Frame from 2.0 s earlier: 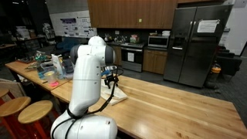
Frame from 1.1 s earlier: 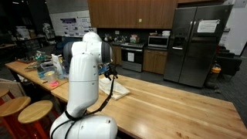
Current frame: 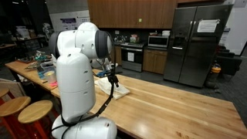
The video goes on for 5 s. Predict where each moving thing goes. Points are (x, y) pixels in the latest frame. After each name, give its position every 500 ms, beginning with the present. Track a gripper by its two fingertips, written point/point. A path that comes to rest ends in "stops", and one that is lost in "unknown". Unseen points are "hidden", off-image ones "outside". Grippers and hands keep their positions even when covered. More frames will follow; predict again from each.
cream cloth towel: (112, 88) (112, 88) (112, 88) (113, 88) (113, 88) (113, 88) (113, 87) (113, 87) (114, 84) (115, 81) (109, 76)
gripper: (118, 87)/(114, 86) (116, 92)/(113, 90) (116, 96)/(113, 92) (116, 96)/(114, 91) (117, 98)/(115, 93) (117, 99)/(116, 94) (118, 97)/(117, 95) (119, 95)/(118, 94) (121, 89)/(121, 89) (120, 78)/(120, 77) (110, 71)/(110, 71)

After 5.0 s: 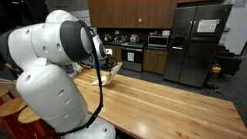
cream cloth towel: (109, 76) (101, 77) (105, 80) (112, 81) (117, 80) (101, 80) (96, 83) (103, 85) (102, 84) (100, 83) (99, 83)
gripper: (110, 71)/(110, 71) (106, 70)/(106, 70) (113, 74)/(112, 74) (124, 78)/(124, 78) (124, 69)/(123, 69) (103, 75)/(102, 75) (104, 81)/(104, 81) (115, 80)/(114, 81) (128, 83)/(127, 83) (131, 75)/(130, 75) (105, 74)/(104, 74)

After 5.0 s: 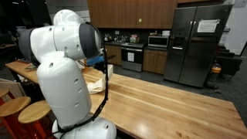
cream cloth towel: (99, 83) (104, 85) (110, 88) (115, 90) (117, 84) (110, 79) (108, 78) (99, 85) (92, 90) (96, 90) (100, 90)
gripper: (105, 74)/(104, 74) (101, 82)/(100, 82) (115, 82)/(114, 82) (129, 82)/(129, 82) (124, 71)/(124, 71) (113, 63)/(112, 63) (108, 63)/(107, 63) (101, 71)/(100, 72) (99, 79)/(98, 80) (103, 80)/(102, 81) (108, 79)/(107, 80)

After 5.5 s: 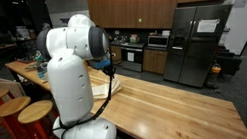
gripper: (114, 78)/(112, 79) (113, 76)/(107, 77) (105, 78)/(95, 79) (101, 81)/(91, 82) (101, 82)/(91, 84) (105, 82)/(96, 86) (106, 83)/(97, 87) (101, 84)/(93, 88) (92, 88)/(84, 92) (89, 92)/(82, 96) (87, 94)/(82, 98)

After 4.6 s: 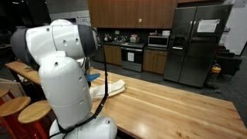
cream cloth towel: (104, 91) (104, 91) (104, 91) (104, 91) (104, 91) (103, 90) (99, 89) (95, 87) (96, 86) (105, 91) (108, 93)
gripper: (88, 92)/(82, 97) (87, 94)/(82, 98) (89, 94)/(85, 98) (91, 95)/(87, 99) (90, 97)/(89, 98) (89, 97)/(89, 97) (83, 93)/(82, 93) (77, 80)/(77, 80) (82, 71)/(82, 72) (91, 82)/(91, 82) (97, 95)/(96, 95)

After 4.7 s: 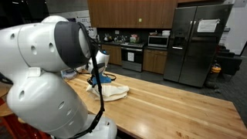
cream cloth towel: (108, 93) (108, 93) (108, 93) (107, 93) (107, 92) (110, 92) (115, 99) (121, 106) (108, 102) (99, 98) (99, 98)
gripper: (93, 88)/(93, 88) (97, 96)/(97, 96) (94, 94)/(93, 94) (92, 83)/(91, 83) (94, 75)/(93, 75) (100, 72)/(99, 72) (105, 86)/(105, 85) (105, 94)/(104, 94) (92, 87)/(91, 87) (84, 83)/(82, 83) (84, 82)/(77, 83)

